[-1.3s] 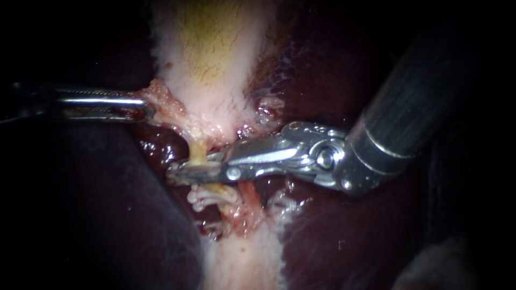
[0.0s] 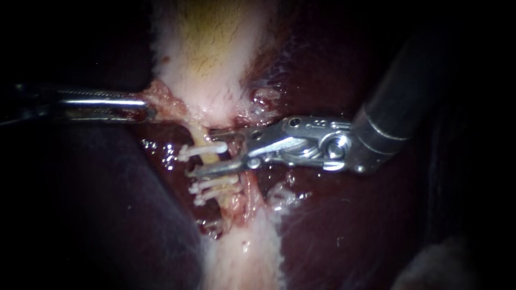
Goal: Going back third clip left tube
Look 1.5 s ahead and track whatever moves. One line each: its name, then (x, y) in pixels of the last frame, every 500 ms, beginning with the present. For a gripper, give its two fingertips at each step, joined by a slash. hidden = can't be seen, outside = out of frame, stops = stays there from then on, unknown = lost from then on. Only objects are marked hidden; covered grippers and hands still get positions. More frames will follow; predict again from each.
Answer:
right gripper: (193, 135)/(189, 174) (239, 140)/(237, 185) (291, 146)/(289, 194) (303, 143)/(306, 193)

